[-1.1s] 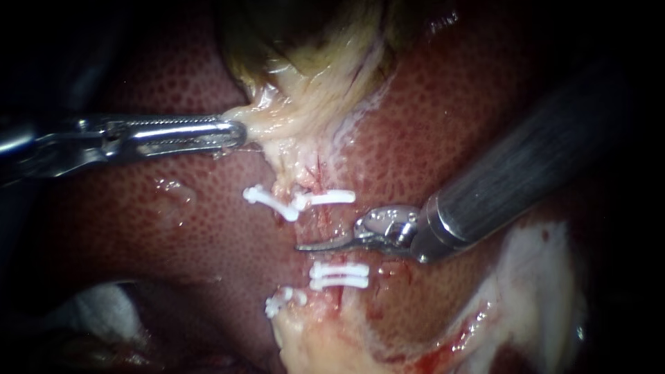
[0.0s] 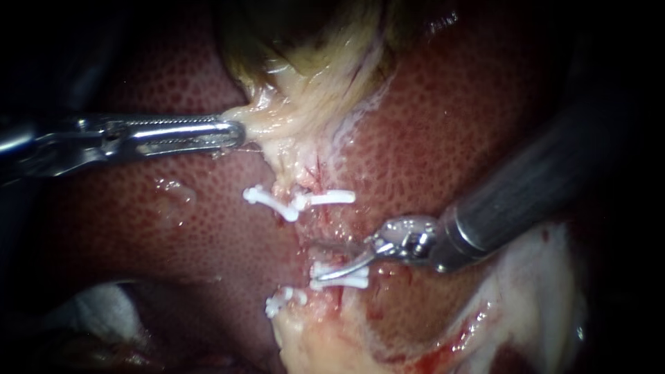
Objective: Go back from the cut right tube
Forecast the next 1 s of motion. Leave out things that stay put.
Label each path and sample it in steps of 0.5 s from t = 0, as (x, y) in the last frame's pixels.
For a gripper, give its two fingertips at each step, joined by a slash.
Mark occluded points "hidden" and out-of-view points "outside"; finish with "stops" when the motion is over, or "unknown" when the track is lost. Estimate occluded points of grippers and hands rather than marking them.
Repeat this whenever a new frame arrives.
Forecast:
right gripper: (309, 243)/(316, 278) (377, 221)/(384, 264) (396, 199)/(404, 247)

